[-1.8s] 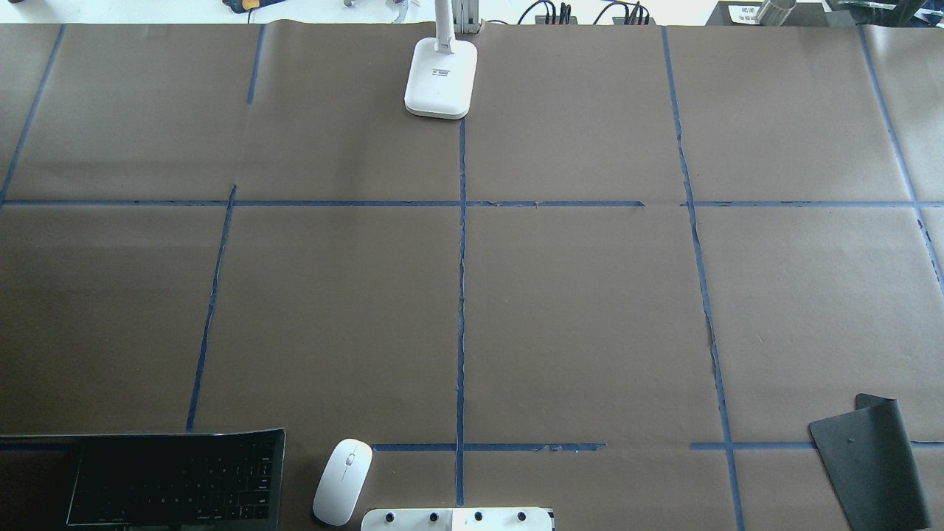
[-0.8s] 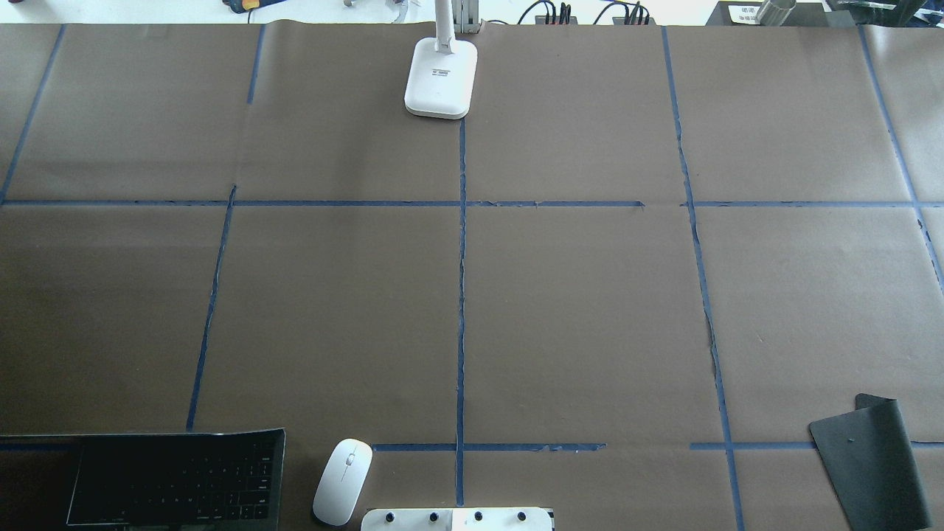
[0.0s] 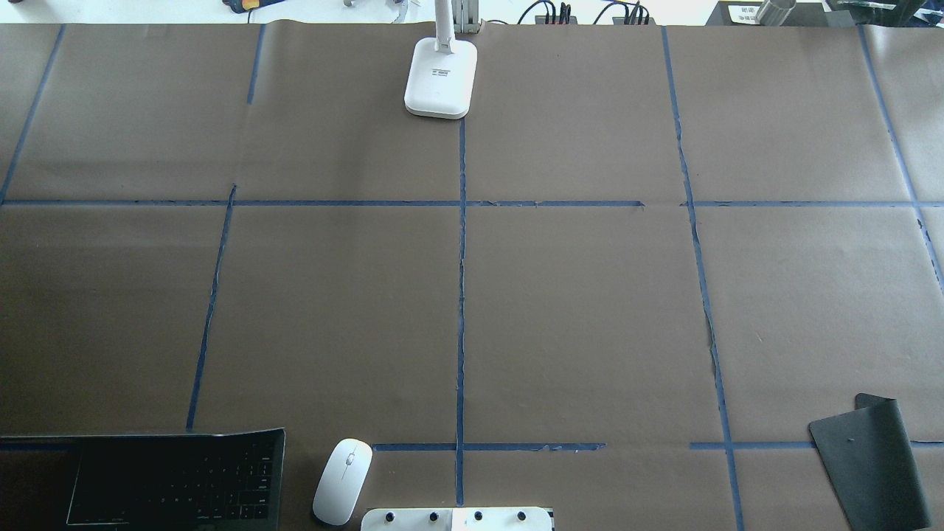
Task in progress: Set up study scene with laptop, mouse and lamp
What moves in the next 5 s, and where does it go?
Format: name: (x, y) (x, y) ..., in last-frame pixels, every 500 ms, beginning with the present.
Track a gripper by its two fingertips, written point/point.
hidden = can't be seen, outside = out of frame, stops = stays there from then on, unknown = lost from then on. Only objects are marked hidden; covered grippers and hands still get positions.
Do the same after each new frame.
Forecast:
gray open laptop: (171, 484) (171, 484) (171, 484) (171, 484) (171, 484) (171, 484) (171, 484) (171, 484) (171, 484) (154, 489) (137, 464)
robot's left gripper: outside outside outside/(3, 274) outside/(56, 313) (32, 430)/(84, 355) (39, 450)/(87, 374) (46, 468)/(93, 391) (55, 489)/(100, 413) (65, 479)/(98, 420) (80, 434)/(84, 428) (51, 386)/(53, 381)

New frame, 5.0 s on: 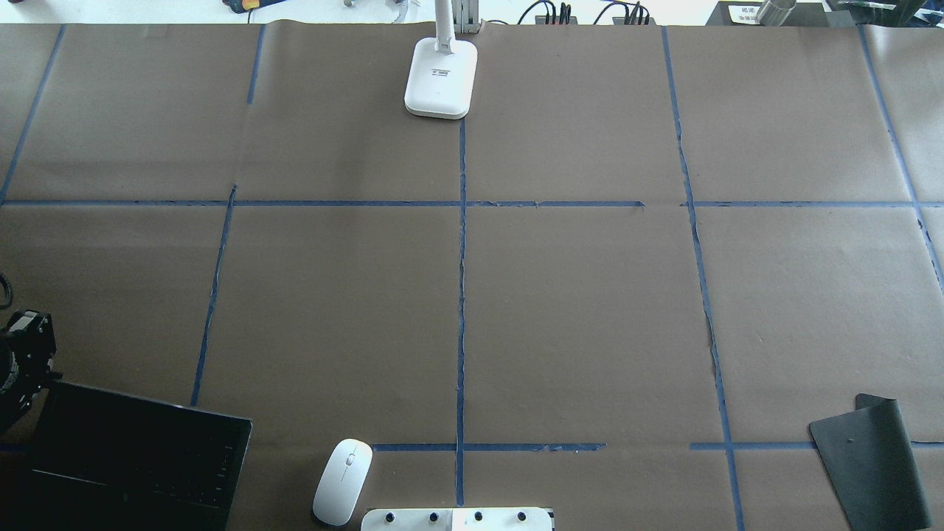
gray open laptop: (136, 463) (186, 379) (244, 300) (327, 240) (399, 216) (419, 224) (434, 230) stops
robot's left gripper: (50, 382)/(52, 378) (91, 284)/(93, 280) (200, 204)/(201, 200) (301, 152)/(302, 149) (369, 134)/(369, 130) (405, 150)/(404, 147) (414, 152)/(414, 149) (422, 153)/(422, 149) (425, 162)/(425, 137) (398, 172)/(409, 106) (325, 197)/(362, 136)

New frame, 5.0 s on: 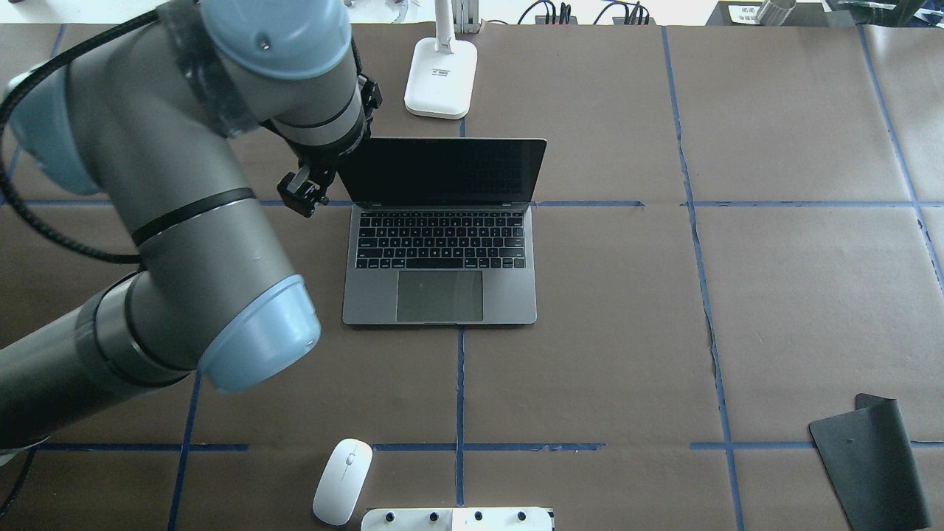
robot's left gripper: (320, 199)/(359, 139) (274, 267)/(330, 217) (268, 299)/(331, 259) (245, 309)/(315, 277) (242, 317)/(316, 294) (248, 329)/(322, 308) (254, 331)/(327, 310) (260, 332)/(334, 312) stops
robot's right gripper: outside outside outside (900, 239)/outside (907, 291)/outside (885, 348)/(942, 356) (876, 394)/(931, 400) (889, 423)/(942, 427) (887, 449)/(941, 450) (886, 461)/(938, 460) (892, 462)/(920, 462)

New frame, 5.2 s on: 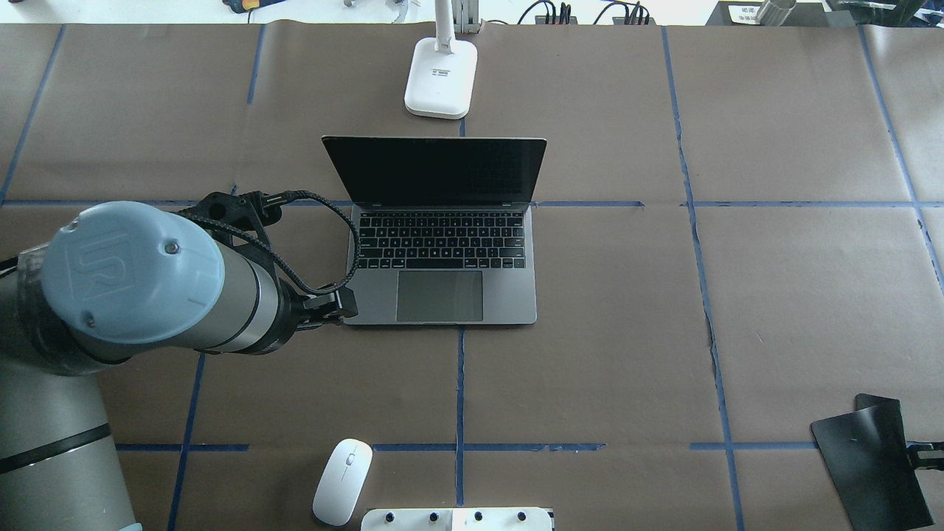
black mouse pad: (873, 466) (859, 460) (774, 408) (659, 359) (591, 296) (580, 271) stops
robot's left gripper: (263, 337)/(336, 316) (263, 336)/(336, 316) (263, 336)/(336, 316) (262, 337)/(336, 316) (264, 335)/(337, 315) (264, 335)/(337, 315) (264, 335)/(337, 316) (252, 342)/(323, 331) (261, 395)/(329, 398) (284, 460)/(349, 471) (314, 469)/(374, 480)
robot's right gripper: (900, 462)/(906, 462) (892, 454)/(893, 454) (810, 406)/(811, 406) (695, 357)/(695, 357) (619, 294)/(620, 294) (606, 268)/(607, 268) (604, 257)/(620, 259) (612, 233)/(657, 241) (637, 213)/(692, 219) (688, 190)/(750, 186) (724, 171)/(788, 164)

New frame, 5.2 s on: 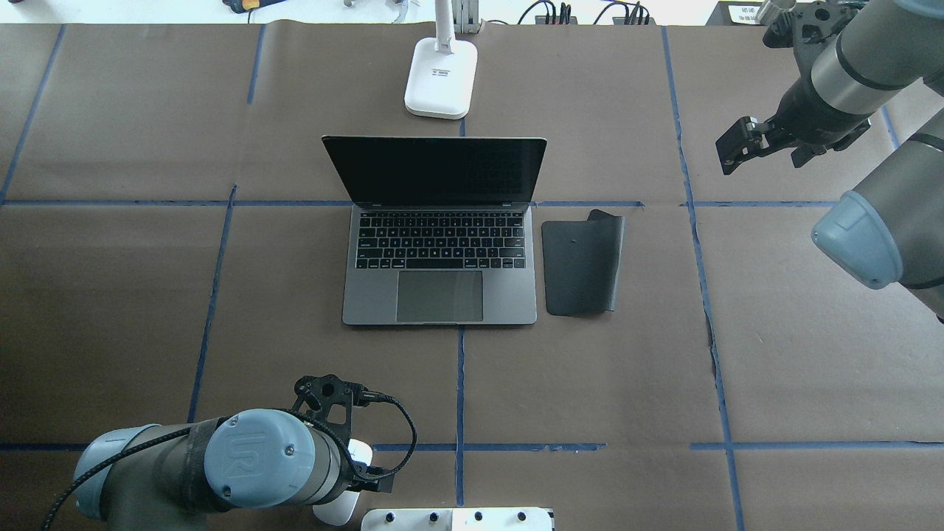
white computer mouse: (342, 482) (342, 482) (342, 482) (342, 482) (341, 468) (353, 408) (413, 352) (477, 319) (530, 293) (582, 267) (581, 267)
robot's left gripper: (316, 469)/(376, 479) (317, 468)/(376, 479) (315, 468)/(374, 478) (317, 468)/(374, 477) (329, 464)/(367, 471) (331, 396)/(370, 401) (392, 338)/(431, 340) (492, 296)/(531, 292) (547, 264)/(585, 258) (565, 258)/(602, 252) (563, 261)/(598, 255)
robot's right gripper: (726, 169)/(790, 162) (727, 169)/(792, 162) (728, 169)/(793, 162) (728, 168)/(793, 161) (729, 167)/(794, 160) (733, 168)/(798, 161) (772, 169)/(836, 156) (850, 167)/(910, 152) (878, 165)/(936, 152) stops

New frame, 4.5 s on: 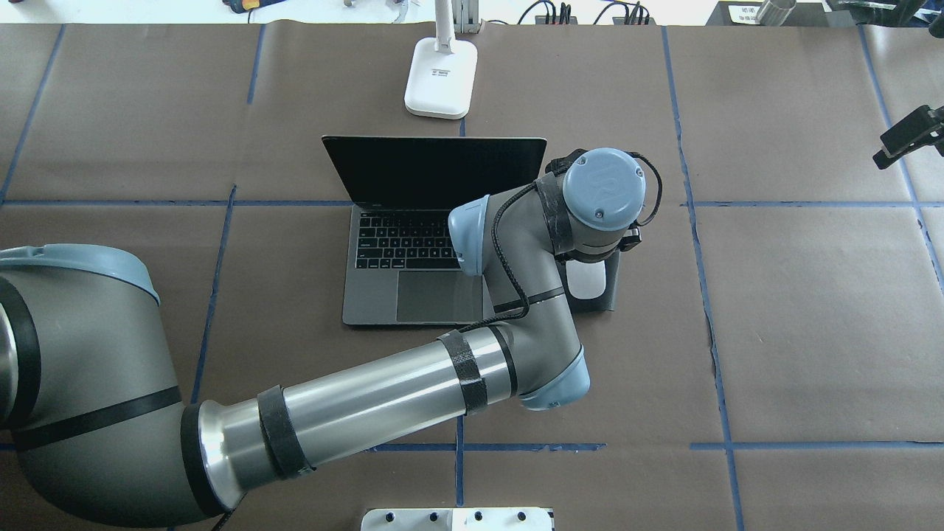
robot's left gripper: (565, 258)/(602, 253) (563, 261)/(598, 255) (559, 261)/(603, 253) (557, 258)/(612, 248) (500, 277)/(557, 266) (374, 289)/(436, 285) (217, 247)/(278, 254) (59, 195)/(121, 207) outside outside outside
robot's right gripper: (880, 163)/(937, 151) (879, 162)/(936, 150) (878, 161)/(936, 149) (881, 158)/(939, 146) (891, 152)/outside (919, 150)/outside outside outside outside stops

